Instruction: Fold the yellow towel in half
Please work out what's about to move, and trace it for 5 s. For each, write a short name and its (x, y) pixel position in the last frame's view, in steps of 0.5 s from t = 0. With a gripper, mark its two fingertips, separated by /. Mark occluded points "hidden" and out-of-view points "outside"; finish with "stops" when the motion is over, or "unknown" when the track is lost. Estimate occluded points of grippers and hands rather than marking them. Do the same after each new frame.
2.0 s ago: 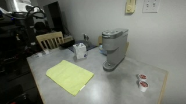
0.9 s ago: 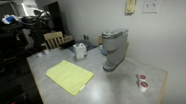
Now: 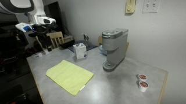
gripper: (50, 50)/(45, 47) (53, 51)/(49, 48) (55, 53)/(51, 49) (55, 54)/(51, 50) (58, 56)/(53, 53) (59, 56)/(53, 54) (58, 58)/(53, 55) (57, 61)/(52, 58) (57, 64)/(53, 61) (59, 65)/(54, 62) (59, 65)/(54, 62)

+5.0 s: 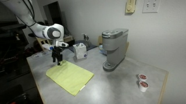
gripper: (59, 65)/(54, 62) (59, 66)/(54, 63) (60, 66)/(55, 63) (59, 66)/(56, 64) (58, 66)/(56, 65) (58, 65)/(57, 65) (58, 65)/(57, 65) (57, 64)/(57, 64) (57, 64)/(57, 64) (59, 64)/(58, 64) (61, 65)/(61, 65)

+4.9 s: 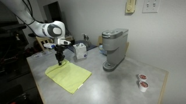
yellow towel: (69, 75) (69, 75) (69, 75) (68, 74) (68, 74) (69, 75) (69, 75) (70, 75) (71, 76) (72, 77) (72, 77)
gripper: (60, 65)/(60, 65) (63, 65)/(62, 65) (63, 64)/(63, 64) (61, 61)/(61, 61) (61, 61)/(61, 61) (62, 64)/(62, 64) (62, 64)/(62, 64) (64, 64)/(64, 64) (67, 65)/(67, 65) (70, 66)/(70, 66) (72, 67)/(71, 67)

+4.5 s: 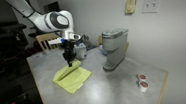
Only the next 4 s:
gripper: (70, 66)/(70, 66) (72, 67)/(71, 67) (73, 69)/(72, 69) (73, 71)/(73, 71) (76, 72)/(76, 72) (78, 72)/(74, 72) (76, 69)/(67, 68) (65, 64)/(56, 62) (52, 57)/(46, 55)

